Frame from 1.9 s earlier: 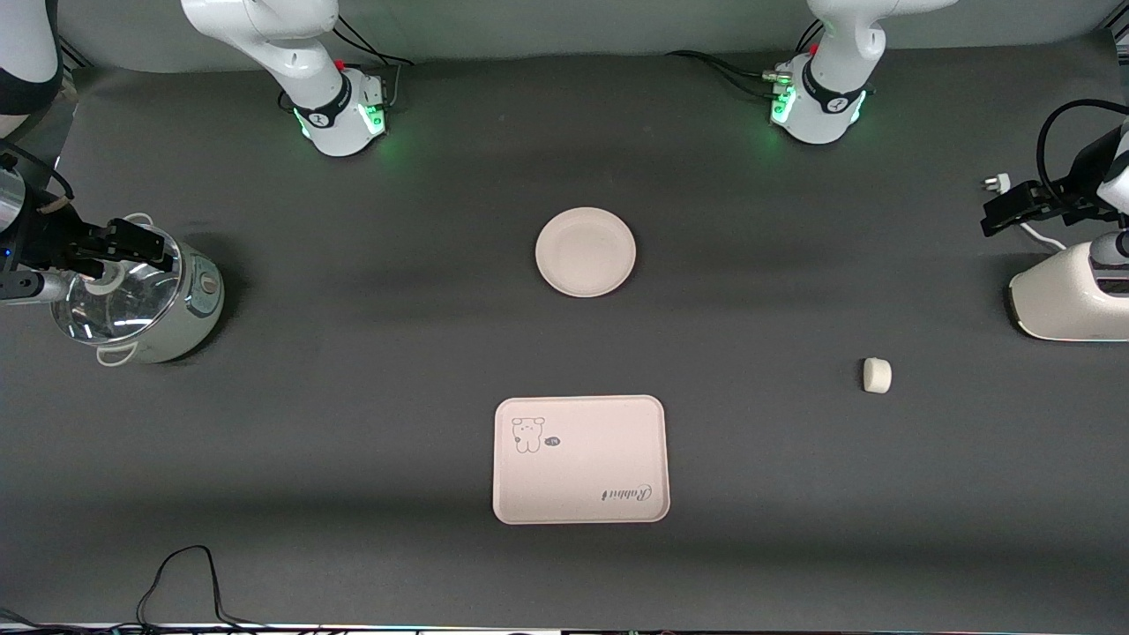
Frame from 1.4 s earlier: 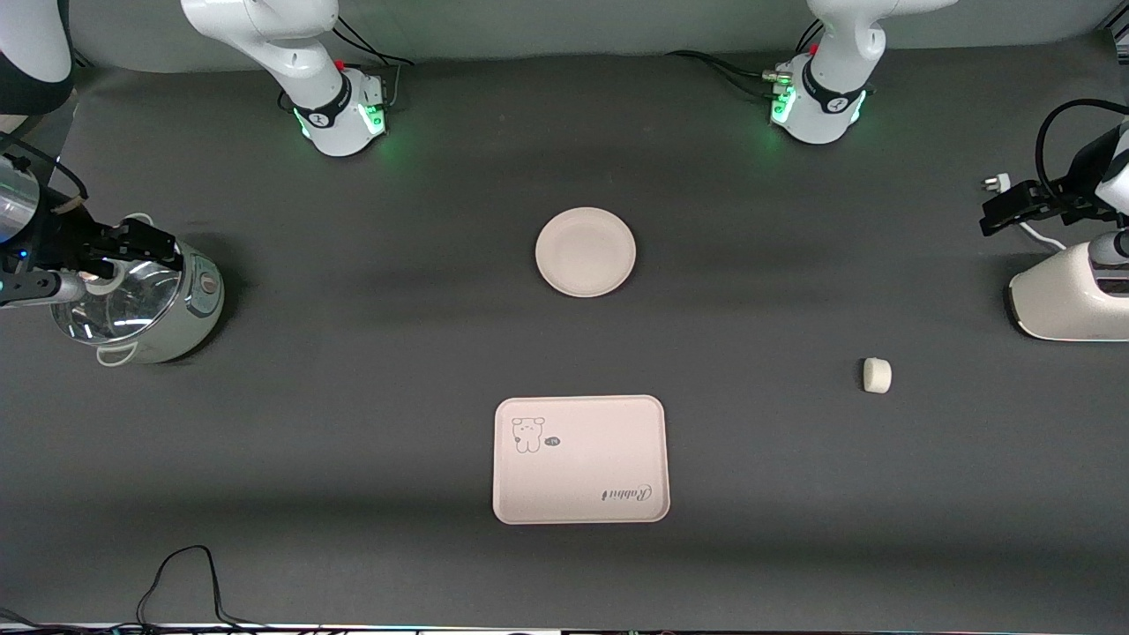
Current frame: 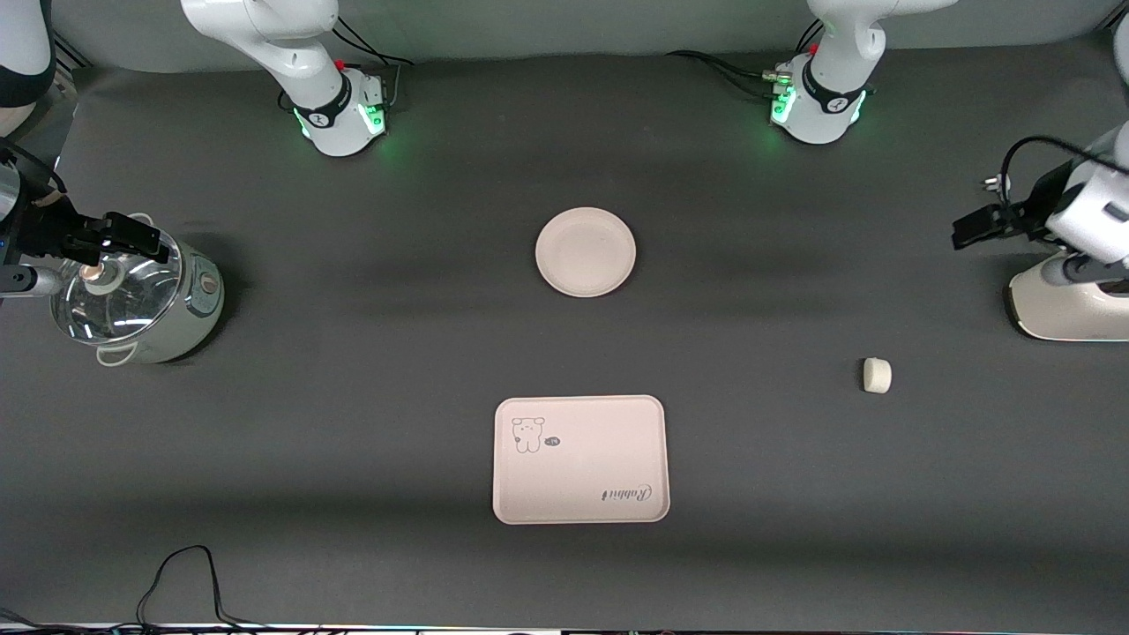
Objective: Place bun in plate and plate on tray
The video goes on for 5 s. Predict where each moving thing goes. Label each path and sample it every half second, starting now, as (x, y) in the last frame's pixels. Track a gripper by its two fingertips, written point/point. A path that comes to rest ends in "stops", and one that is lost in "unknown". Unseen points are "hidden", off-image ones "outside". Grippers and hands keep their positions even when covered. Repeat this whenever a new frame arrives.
small white bun: (877, 376) (877, 376) (877, 376) (877, 376) (878, 377) (884, 369) (927, 308) (969, 247) (932, 212) (771, 210) hidden
robot's left gripper: (960, 242)/(1029, 234) (901, 308)/(958, 302) (863, 357)/(912, 354) (856, 367)/(902, 364) (864, 373)/(894, 371) (876, 375)/(894, 374) (915, 344)/(927, 343) (969, 252)/(985, 251) (956, 201)/(973, 199) (741, 211)/(757, 208) (618, 210)/(632, 207)

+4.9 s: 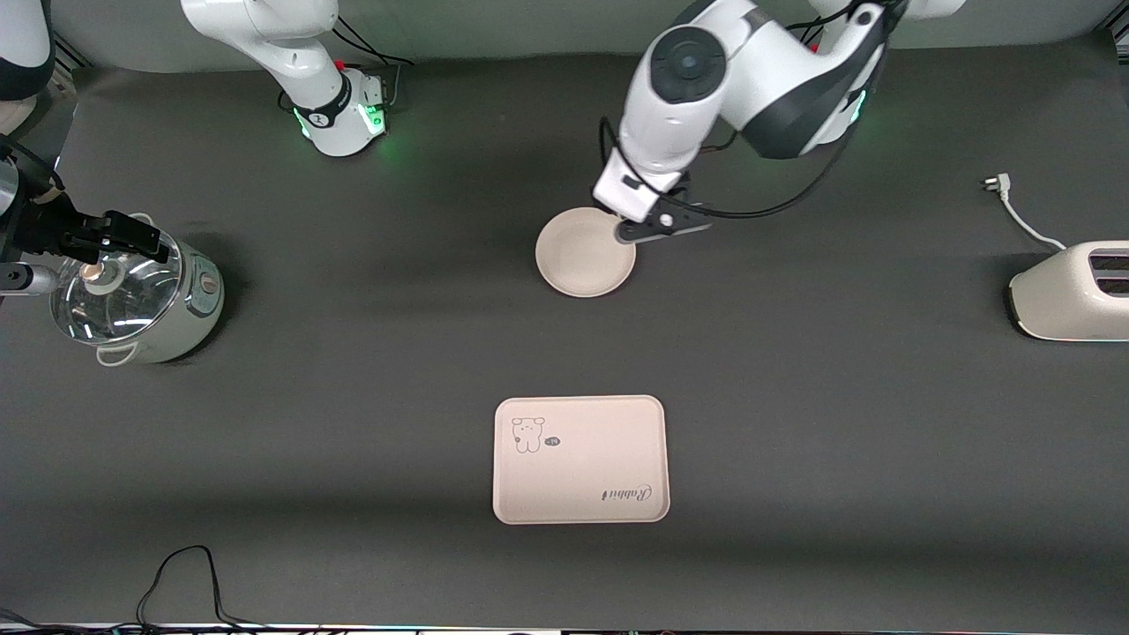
robot's left gripper: (623, 212)/(638, 209) (596, 218)/(609, 216) (591, 252)/(602, 249) (582, 255)/(602, 249) (578, 262)/(621, 248) (669, 280)/(724, 264) (852, 289)/(915, 273) (939, 274)/(1008, 262) (951, 270)/(1022, 258) stops
robot's right gripper: (100, 258)/(164, 257) (101, 258)/(165, 257) (102, 258)/(165, 257) (102, 259)/(166, 258) (103, 258)/(166, 257) (149, 254)/(214, 250) (305, 212)/(367, 207) (448, 166)/(508, 156) (479, 163)/(535, 151) (493, 209)/(541, 201) (504, 254)/(547, 248)

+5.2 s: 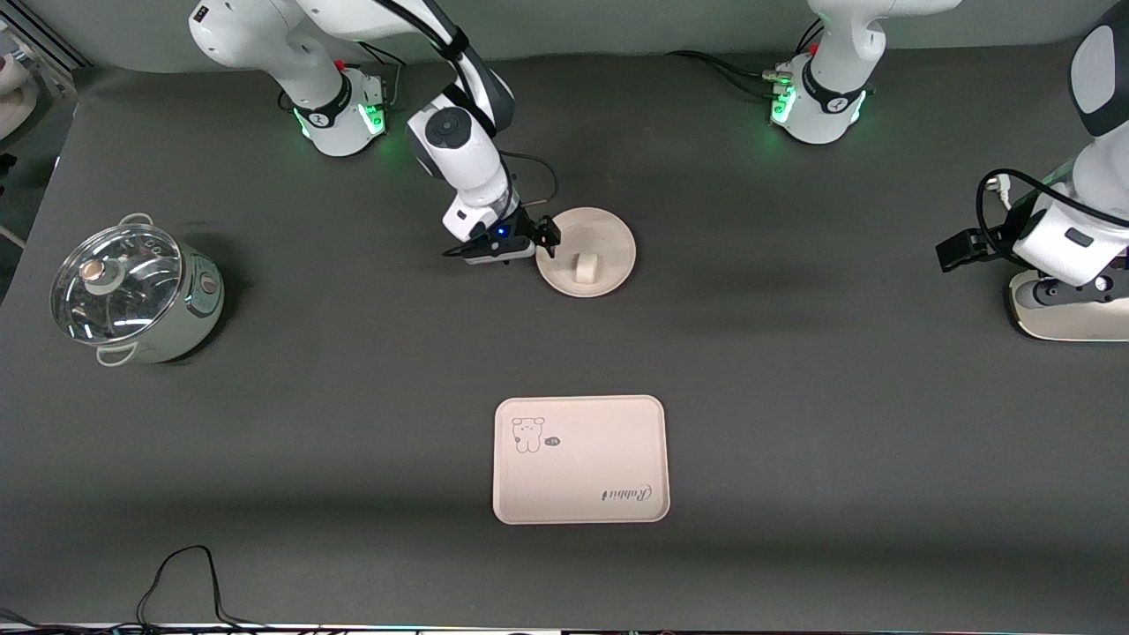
small white bun: (586, 268) (586, 268) (586, 268) (584, 277) (582, 286) (587, 284) (592, 363) (584, 452) (587, 459) stops
round white plate: (586, 252) (586, 252) (586, 252) (585, 261) (584, 270) (590, 267) (597, 343) (589, 433) (591, 443) stops
robot's left gripper: (947, 265)/(1018, 255) (947, 265)/(1018, 255) (946, 263)/(1018, 254) (955, 258)/(1028, 248) (941, 246)/(1015, 236) (936, 246)/(1009, 236) (934, 243)/(1007, 233) (932, 243)/(1005, 233) (924, 254)/(996, 245) (928, 257)/(999, 248) (933, 257)/(1003, 247)
robot's right gripper: (509, 261)/(551, 255) (513, 264)/(554, 259) (527, 265)/(548, 263) (539, 265)/(541, 265) (531, 269)/(533, 269) (536, 261)/(538, 261) (538, 344)/(540, 344) (532, 426)/(534, 427) (539, 434)/(541, 434) (537, 435)/(544, 436) (514, 432)/(553, 437)

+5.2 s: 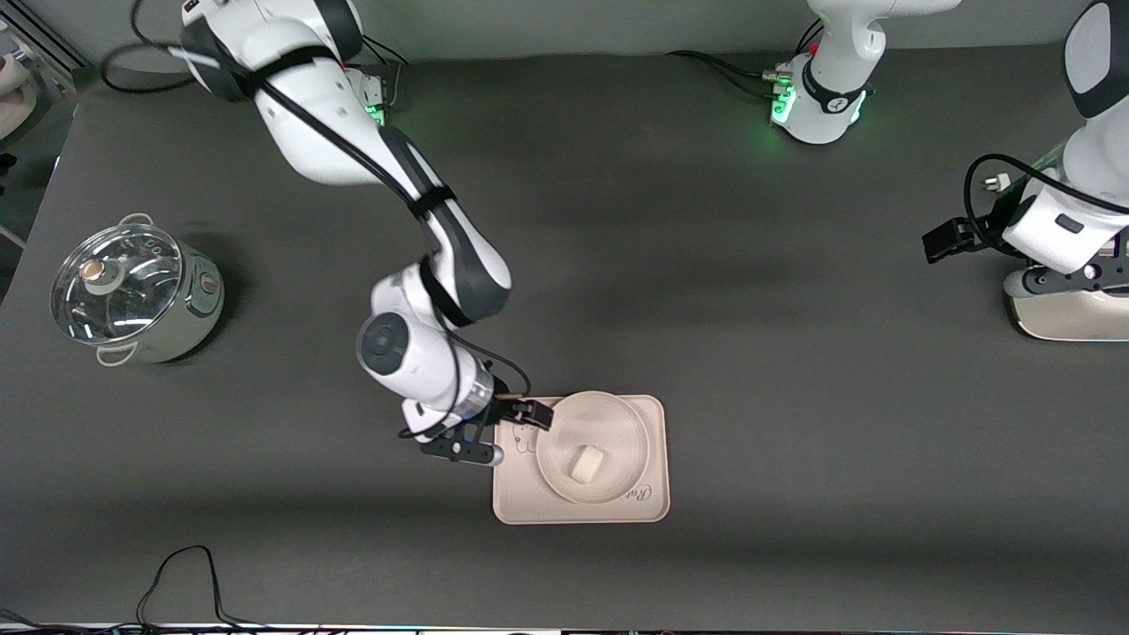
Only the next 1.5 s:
robot's right gripper: (499, 419)/(545, 424) (352, 341)/(409, 346) (178, 249)/(244, 244) (109, 256)/(174, 253)

